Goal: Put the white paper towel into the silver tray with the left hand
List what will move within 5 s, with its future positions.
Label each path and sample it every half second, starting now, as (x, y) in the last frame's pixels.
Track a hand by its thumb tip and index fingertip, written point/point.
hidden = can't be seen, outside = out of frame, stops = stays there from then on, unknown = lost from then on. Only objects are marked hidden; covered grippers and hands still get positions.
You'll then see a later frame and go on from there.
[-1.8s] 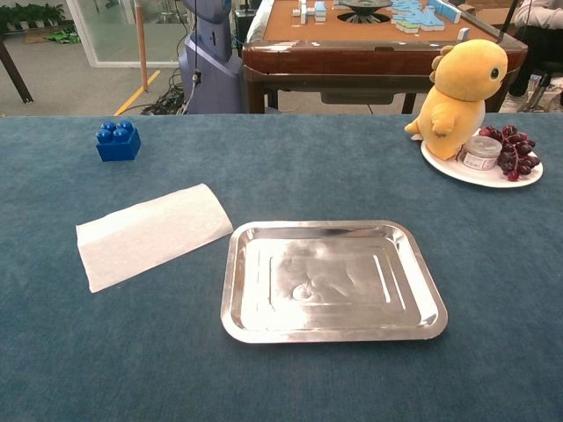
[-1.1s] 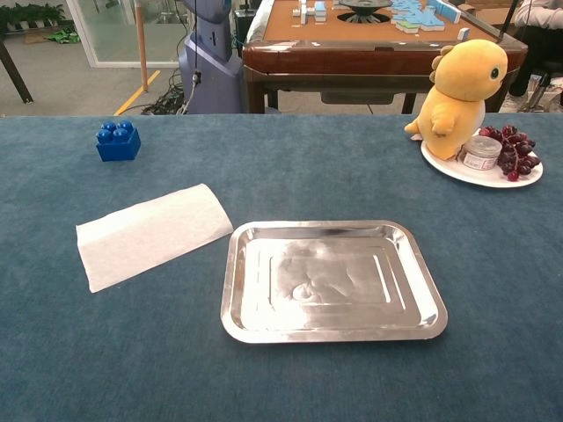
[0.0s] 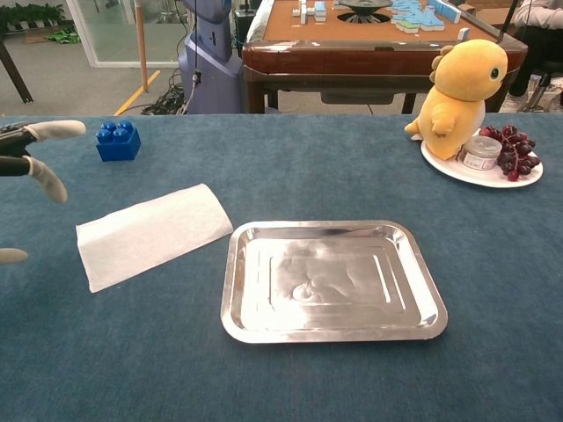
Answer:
five-fingered robot hand: (26, 256)/(63, 200) (47, 257)/(77, 211) (53, 256)/(75, 219) (59, 259)/(77, 229) (62, 264)/(78, 236) (62, 268)/(78, 241) (68, 271)/(84, 244) (73, 272)/(87, 246) (78, 268)/(90, 249) (83, 261)/(91, 251) (86, 253)/(91, 251)

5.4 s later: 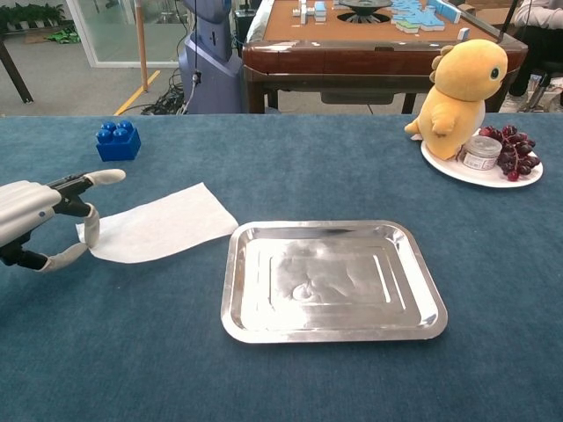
white paper towel: (157, 227) (162, 213) (165, 205) (170, 211) (180, 224) (201, 237) (229, 259) (252, 287) (254, 273) (246, 261) (246, 261)
five-fingered robot hand: (86, 245)/(91, 245) (89, 218)/(95, 215) (90, 206)/(96, 203) (97, 214)/(104, 211) (110, 227)/(118, 224) (129, 237)/(138, 236) (144, 247)/(154, 247) (155, 254)/(164, 254) (164, 234)/(172, 234) (160, 223)/(168, 222) (160, 227)/(166, 226)

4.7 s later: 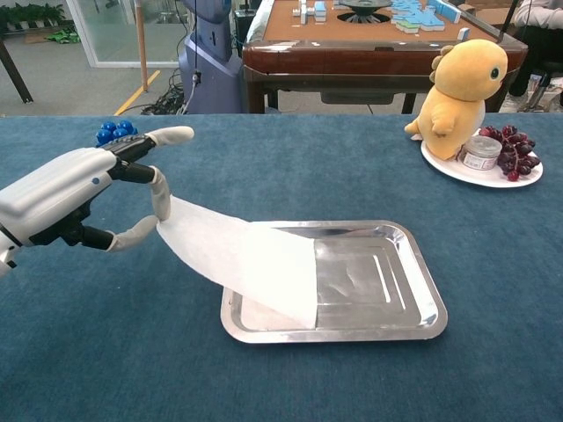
white paper towel: (241, 257) (252, 264) (276, 272) (293, 276) (307, 279) (318, 281) (322, 282) (328, 284) stops
five-fingered robot hand: (157, 219)/(164, 218) (165, 233)/(172, 232) (187, 250)/(193, 249) (205, 259)/(211, 259) (220, 266)/(226, 265) (232, 271)/(237, 270) (236, 272)/(243, 271) (239, 272)/(254, 266) (230, 280)/(270, 227) (179, 248)/(223, 173) (33, 220)/(71, 143)

